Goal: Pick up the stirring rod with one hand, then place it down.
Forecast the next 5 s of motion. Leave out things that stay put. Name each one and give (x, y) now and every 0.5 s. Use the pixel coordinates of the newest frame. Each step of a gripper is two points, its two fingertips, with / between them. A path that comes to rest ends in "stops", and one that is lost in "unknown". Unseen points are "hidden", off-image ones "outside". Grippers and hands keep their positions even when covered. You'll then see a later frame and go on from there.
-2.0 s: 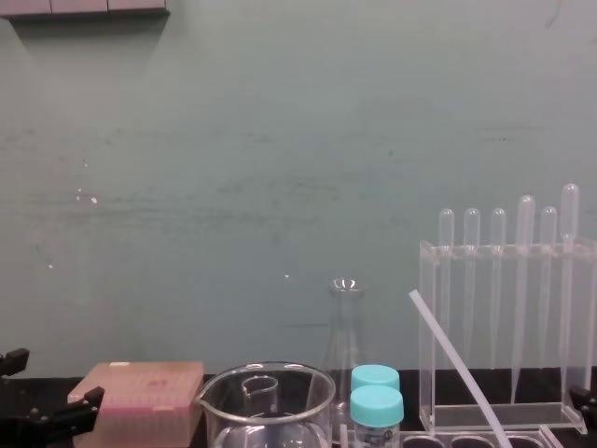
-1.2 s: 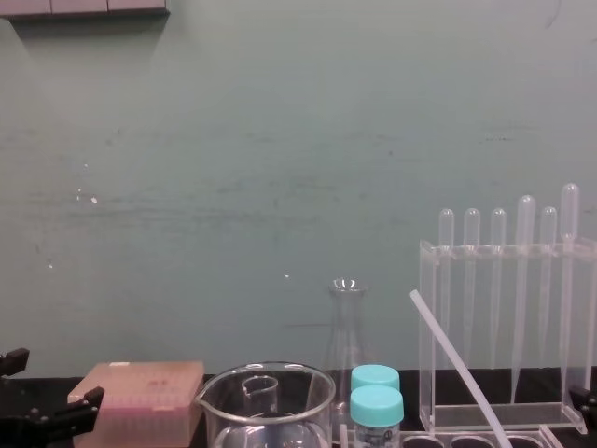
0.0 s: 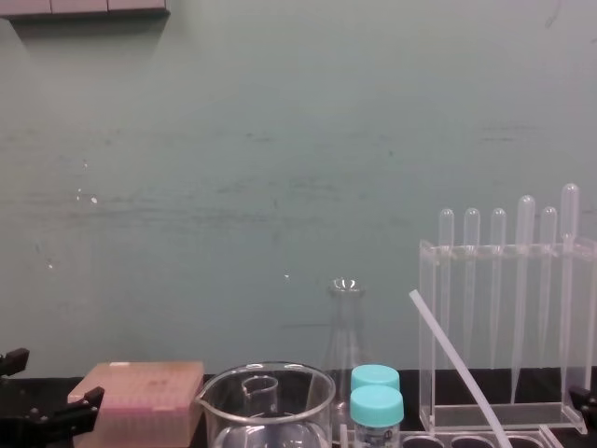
white stirring rod: (480, 404) (480, 404) (480, 404) (480, 404) (480, 404) (480, 404) (480, 404) (483, 403) (482, 377) (490, 324) (506, 265)
right black gripper: (574, 396)/(595, 383) (509, 346)/(545, 330) (444, 296)/(494, 278) (403, 293)/(459, 281) (396, 335)/(450, 320) (399, 338)/(446, 324) (406, 336)/(438, 325) (418, 333)/(433, 328) (427, 300)/(436, 298) (445, 243)/(454, 240) (470, 182)/(479, 178)

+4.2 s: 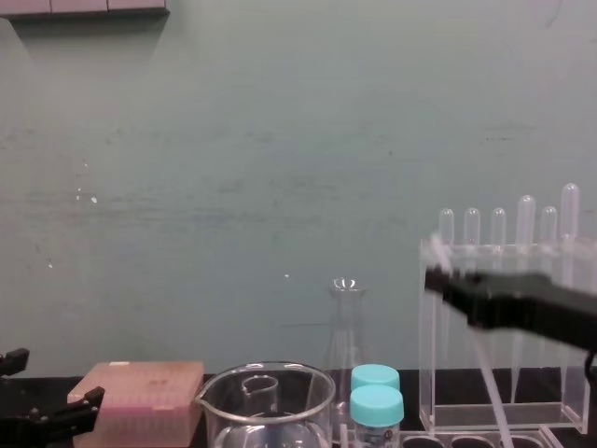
white stirring rod: (481, 359) (497, 300) (507, 271) (508, 280) stops
right black gripper: (430, 279)/(438, 276) (455, 218)/(464, 215) (471, 189)/(480, 185) (471, 199)/(480, 195) stops

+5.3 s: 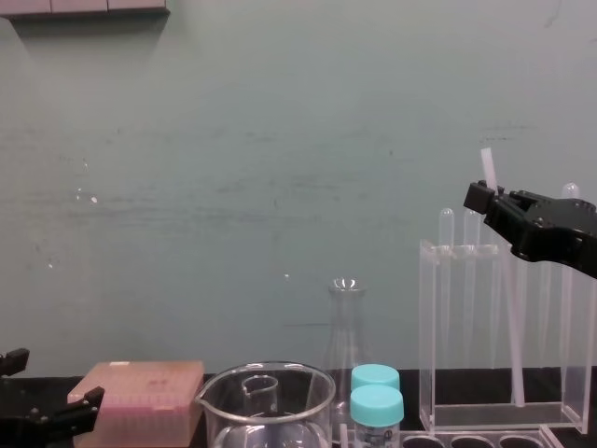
white stirring rod: (507, 277) (507, 277) (506, 273) (518, 281) (498, 301) (480, 343) (481, 376) (482, 381) (484, 400) stops
right black gripper: (470, 195)/(479, 191) (470, 195)/(479, 191) (469, 190)/(479, 187) (477, 198)/(486, 194) (453, 216)/(463, 211) (432, 263)/(441, 259) (427, 299)/(436, 294) (425, 299)/(435, 293) (415, 303)/(436, 287) (406, 309)/(445, 283) (474, 248)/(528, 228)

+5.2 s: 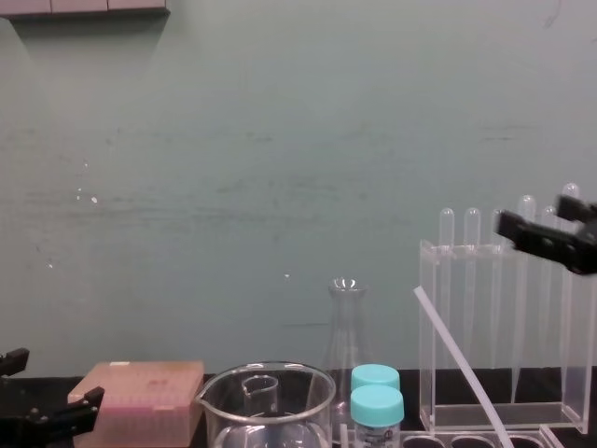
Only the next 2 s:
right black gripper: (501, 223)/(562, 206) (546, 301)/(594, 286) (551, 311)/(595, 297) stops

